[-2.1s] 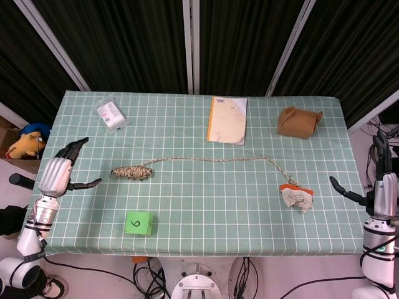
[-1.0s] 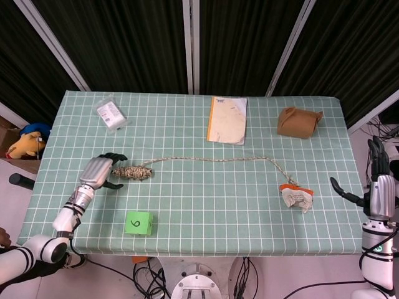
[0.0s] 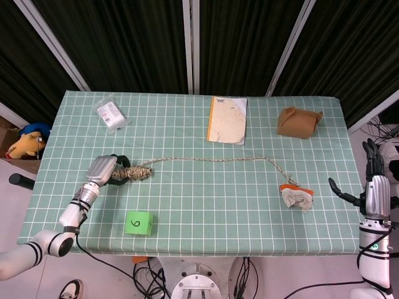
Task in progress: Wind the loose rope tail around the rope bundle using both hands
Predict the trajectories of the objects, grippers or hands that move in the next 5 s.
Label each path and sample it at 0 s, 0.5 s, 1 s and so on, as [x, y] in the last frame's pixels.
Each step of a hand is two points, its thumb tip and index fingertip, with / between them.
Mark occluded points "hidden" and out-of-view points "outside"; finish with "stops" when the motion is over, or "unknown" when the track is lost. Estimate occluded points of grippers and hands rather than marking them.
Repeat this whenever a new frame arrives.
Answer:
braided rope bundle: [133, 173] [133, 171] [135, 166] [138, 164] [140, 166] [138, 166] stops
left robot hand: [128, 179]/[129, 168] [129, 177]/[130, 166] [131, 174]/[131, 162] [133, 172]/[133, 159] [135, 174]/[135, 162] [134, 174]/[134, 162] stops
right robot hand: [329, 178]/[363, 142] [329, 179]/[362, 143] [324, 180]/[351, 146] [310, 181]/[319, 157] [294, 180]/[297, 168] [286, 178]/[289, 171] [282, 177]/[286, 171] [281, 177]/[283, 172] [281, 176]/[282, 173] [281, 176]/[282, 174] [281, 172]/[282, 170]

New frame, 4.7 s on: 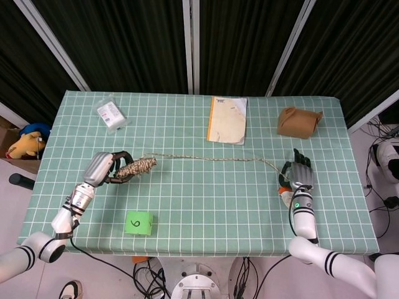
braided rope bundle: [137, 167] [135, 164] [133, 145] [147, 141] [178, 149] [188, 164] [189, 166] [183, 158] [171, 143] [160, 133] [151, 126]
left robot hand: [132, 175]/[133, 163] [130, 173]/[130, 160] [128, 156]/[127, 141] [143, 151]/[140, 137] [173, 159]/[172, 146] [185, 173]/[182, 158] [184, 176]/[182, 161] [175, 170]/[174, 154] [162, 158]/[162, 140] [153, 148]/[151, 131] [147, 139]/[142, 126]
right robot hand: [281, 176]/[282, 173] [281, 169]/[282, 167] [268, 164]/[269, 162] [237, 174]/[238, 171] [196, 167]/[197, 163] [177, 145]/[178, 141] [184, 136]/[184, 132] [202, 136]/[202, 133] [219, 148]/[220, 145] [237, 163]/[238, 160] [239, 179]/[239, 175]

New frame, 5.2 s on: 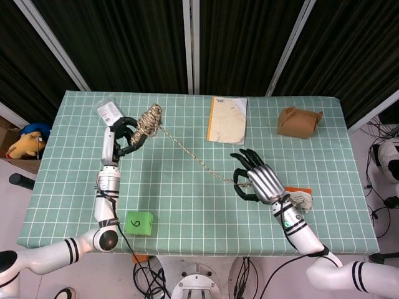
braided rope bundle: [147, 124] [143, 126] [158, 140] [177, 152] [180, 159] [182, 167] [186, 173] [177, 162] [167, 147] [165, 145] [169, 150]
left robot hand: [144, 136]/[138, 124] [142, 138]/[136, 126] [155, 151]/[152, 138] [170, 165]/[170, 149] [171, 171]/[171, 154] [177, 176]/[174, 159] [178, 183]/[178, 166] [167, 174]/[167, 156] [159, 161]/[157, 144] [160, 156]/[157, 143] [163, 159]/[161, 146]
right robot hand: [235, 186]/[236, 182] [231, 199]/[231, 195] [221, 197]/[221, 193] [183, 197]/[181, 193] [159, 179]/[158, 174] [174, 149]/[174, 145] [188, 136]/[190, 132] [205, 145]/[206, 141] [227, 161]/[227, 158] [237, 178]/[237, 174] [228, 182]/[228, 178]

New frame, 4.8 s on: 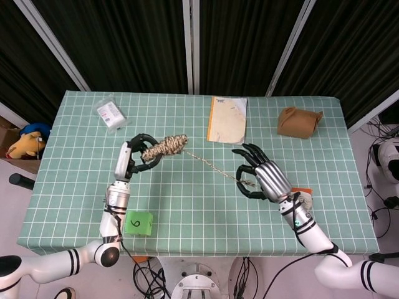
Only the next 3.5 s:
braided rope bundle: [166, 147] [173, 155] [179, 166] [187, 177] [190, 187] [186, 175] [182, 167] [181, 164]
left robot hand: [160, 156]/[158, 143] [168, 163]/[166, 151] [173, 172]/[172, 158] [179, 183]/[180, 169] [180, 192]/[184, 178] [174, 181]/[179, 167] [170, 174]/[175, 161] [169, 171]/[174, 158]
right robot hand: [238, 183]/[238, 179] [212, 181]/[212, 178] [186, 177]/[185, 173] [173, 160]/[173, 156] [181, 149]/[181, 145] [196, 155]/[196, 151] [204, 162]/[204, 158] [205, 164]/[205, 160]

